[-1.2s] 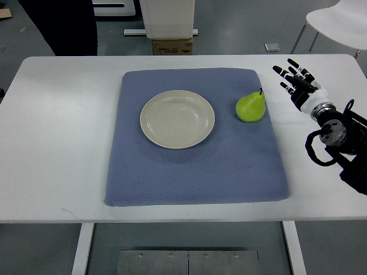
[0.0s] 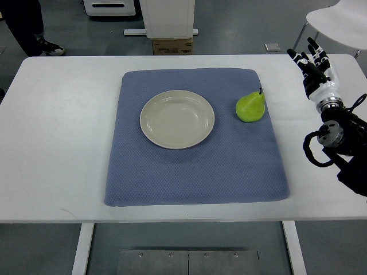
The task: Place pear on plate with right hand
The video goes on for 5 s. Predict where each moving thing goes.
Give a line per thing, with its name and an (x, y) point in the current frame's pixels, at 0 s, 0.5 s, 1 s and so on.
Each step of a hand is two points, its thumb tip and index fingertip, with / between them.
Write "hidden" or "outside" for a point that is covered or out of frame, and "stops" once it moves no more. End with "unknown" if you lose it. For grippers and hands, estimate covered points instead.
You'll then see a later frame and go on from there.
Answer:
green pear: (251, 107) (251, 107) (251, 107) (251, 107) (251, 107) (251, 107) (250, 107) (252, 100) (255, 85) (230, 81) (182, 98)
five-fingered robot hand: (288, 51)/(309, 38) (279, 58)/(294, 43) (270, 67)/(280, 49) (253, 96)/(259, 69) (247, 109)/(250, 79) (241, 115)/(243, 84) (240, 119)/(240, 90) (243, 113)/(243, 86) (246, 99)/(246, 71) (221, 96)/(219, 68) (175, 115)/(169, 85)

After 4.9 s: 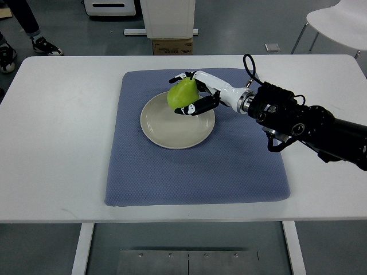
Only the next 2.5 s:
green pear: (183, 95) (182, 109) (185, 110) stops
five-fingered robot hand: (175, 111)/(170, 81) (175, 125)/(169, 96) (178, 123)/(172, 87) (191, 92)/(194, 56) (237, 71)/(251, 49) (253, 71)/(270, 57)

